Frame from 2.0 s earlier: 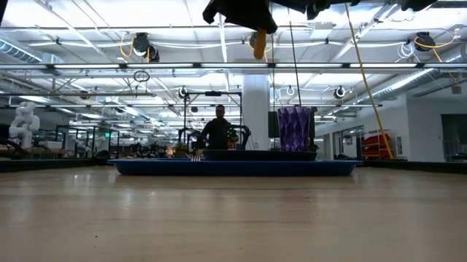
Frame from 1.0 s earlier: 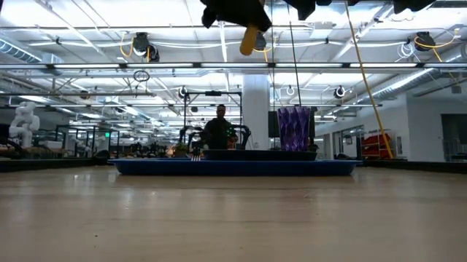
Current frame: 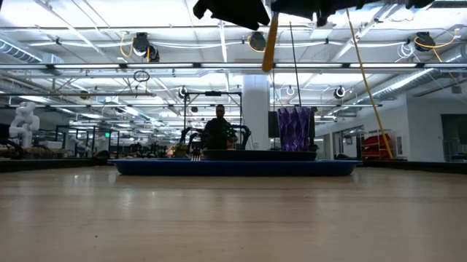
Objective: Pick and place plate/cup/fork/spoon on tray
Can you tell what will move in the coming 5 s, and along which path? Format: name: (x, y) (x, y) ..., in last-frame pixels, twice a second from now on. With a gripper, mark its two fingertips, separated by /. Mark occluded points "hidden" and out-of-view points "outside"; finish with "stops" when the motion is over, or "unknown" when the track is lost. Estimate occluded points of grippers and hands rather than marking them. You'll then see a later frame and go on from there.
spoon with orange handle: (274, 29) (276, 33) (273, 35) (270, 38) (268, 40) (249, 49) (218, 61) (188, 88) (168, 127) (165, 146) (171, 153)
robot's left gripper: (258, 27)/(267, 23) (270, 29)/(287, 27) (261, 40)/(277, 44) (268, 43)/(275, 45) (272, 44)/(277, 45) (266, 47)/(271, 48) (227, 57)/(232, 57) (192, 94)/(198, 94) (162, 142)/(168, 142) (164, 152)/(171, 152) (164, 163)/(171, 163)
robot's right gripper: (275, 8)/(275, 8) (285, 9)/(285, 9) (286, 8)/(286, 8) (284, 9)/(284, 9) (284, 10)/(284, 10) (285, 16)/(288, 21) (308, 20)/(314, 23) (316, 45)/(313, 44) (323, 36)/(314, 38) (325, 40)/(315, 42) (328, 45)/(317, 47)

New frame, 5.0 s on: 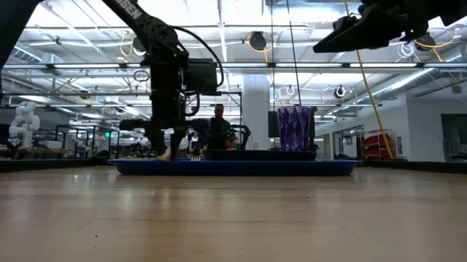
robot's left gripper: (164, 163)/(171, 163) (161, 169)/(168, 170) (162, 170)/(169, 170) (162, 170)/(169, 170) (157, 166)/(171, 166) (188, 96)/(199, 93) (185, 65)/(191, 65) (180, 61)/(181, 61) (163, 91)/(163, 91) (157, 100)/(157, 100) (157, 101)/(157, 101)
robot's right gripper: (328, 45)/(317, 47) (333, 46)/(322, 49) (334, 49)/(323, 52) (334, 49)/(323, 52) (334, 49)/(323, 51) (331, 48)/(321, 50) (316, 27)/(312, 28) (320, 38)/(320, 38) (332, 71)/(332, 71) (349, 82)/(349, 82) (360, 69)/(360, 69)

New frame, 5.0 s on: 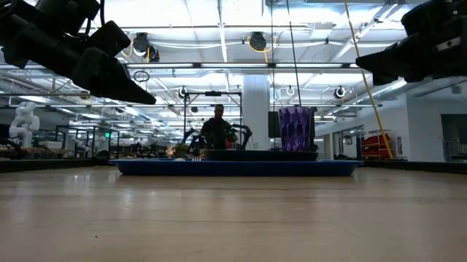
robot's left gripper: (157, 101)/(157, 101) (157, 100)/(157, 100) (159, 94)/(159, 94) (159, 94)/(159, 94) (160, 93)/(159, 93) (156, 79)/(156, 79) (138, 75)/(138, 75) (128, 85)/(128, 85) (123, 62)/(123, 62) (111, 60)/(111, 60) (112, 66)/(111, 65)
robot's right gripper: (360, 69)/(360, 69) (370, 51)/(370, 51) (364, 57)/(364, 57) (363, 65)/(363, 65) (368, 69)/(368, 69) stops

